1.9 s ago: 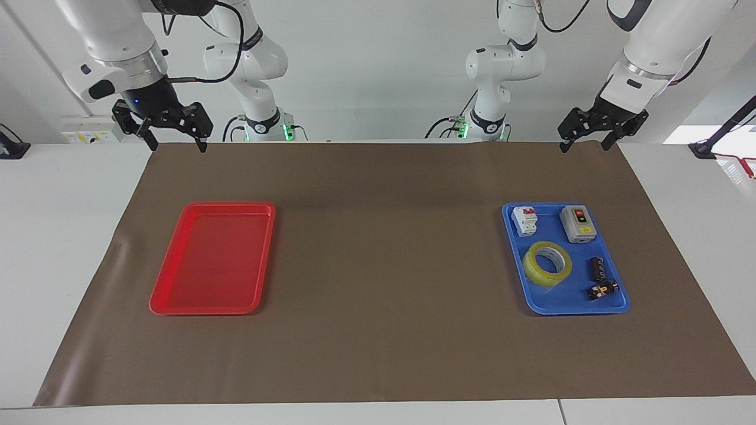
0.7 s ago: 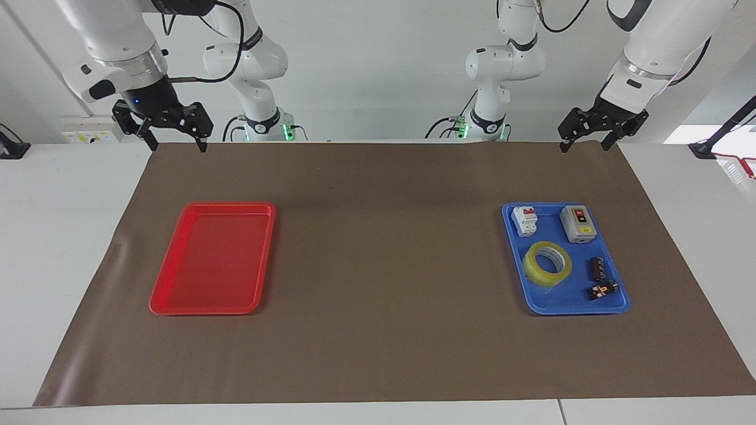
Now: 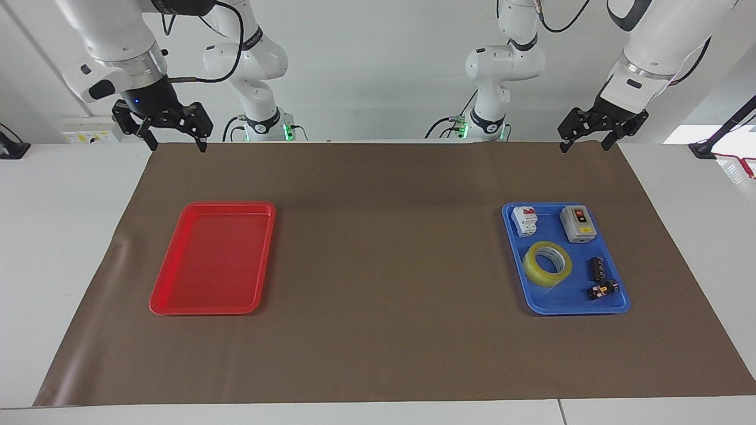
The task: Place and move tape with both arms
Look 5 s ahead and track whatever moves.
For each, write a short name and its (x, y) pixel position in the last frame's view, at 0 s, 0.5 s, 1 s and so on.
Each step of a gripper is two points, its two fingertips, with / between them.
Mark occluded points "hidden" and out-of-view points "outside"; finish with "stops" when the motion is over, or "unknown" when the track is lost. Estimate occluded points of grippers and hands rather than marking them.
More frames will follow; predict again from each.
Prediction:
yellow tape roll: (547, 263) (547, 263) (547, 263) (547, 263) (547, 263) (548, 262) (538, 252) (406, 247) (384, 260) stops
robot's left gripper: (566, 149)/(605, 146) (571, 149)/(610, 145) (586, 211)/(621, 205) (565, 258)/(597, 253) (551, 263)/(578, 258) (559, 263)/(566, 262) (552, 249)/(559, 246) (416, 241)/(423, 238) (395, 257)/(402, 254) (402, 255)/(416, 248) (529, 207)/(562, 193)
robot's right gripper: (156, 147)/(201, 149) (155, 147)/(201, 149) (155, 147)/(201, 149) (155, 147)/(200, 149) (154, 147)/(200, 149) (154, 147)/(200, 149) (154, 147)/(200, 149) (152, 147)/(198, 149) (155, 130)/(199, 132) (140, 145)/(187, 147) (185, 184)/(227, 182)

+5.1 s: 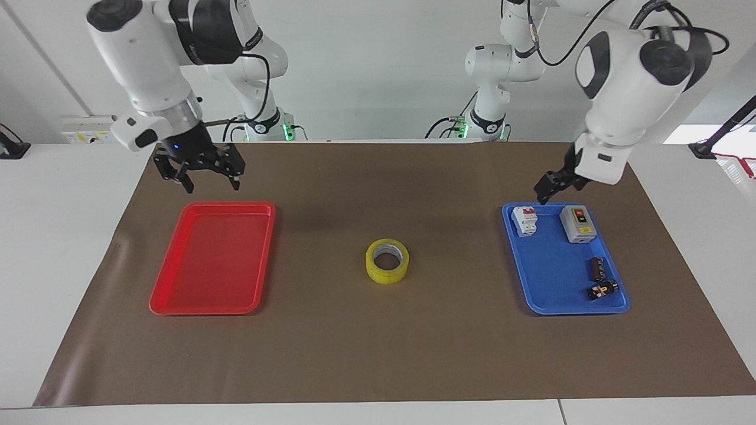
yellow tape roll: (386, 261) (386, 261) (386, 261) (386, 261) (386, 261) (360, 260) (263, 248) (222, 245) stops
robot's left gripper: (544, 200)/(577, 187) (558, 164)/(596, 159) (556, 160)/(593, 155) (560, 165)/(597, 161) (559, 166)/(597, 161) (562, 166)/(599, 161) (561, 159)/(599, 155) stops
robot's right gripper: (196, 192)/(238, 190) (303, 235)/(341, 235) (361, 259)/(395, 258) (353, 262)/(384, 258) (358, 264)/(379, 260) (347, 267)/(355, 265) (232, 252)/(241, 252) (192, 254)/(200, 253) (202, 249)/(210, 248) (187, 252)/(212, 250) (161, 224)/(203, 223)

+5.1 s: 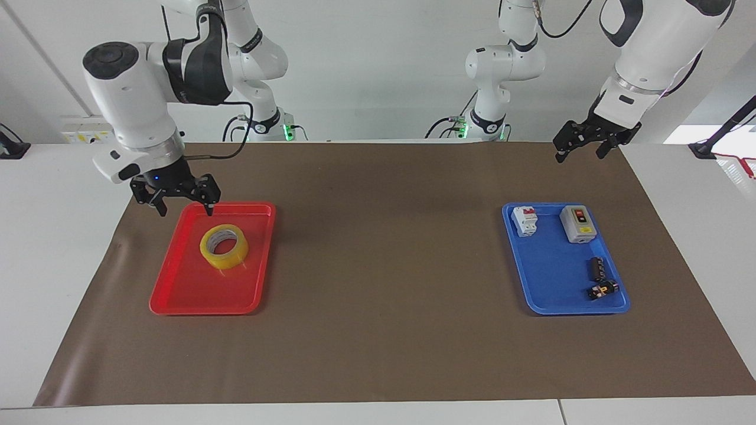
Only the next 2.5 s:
robot's right gripper: (165, 211)/(209, 211) (147, 146)/(193, 150) (160, 145)/(205, 146) stops

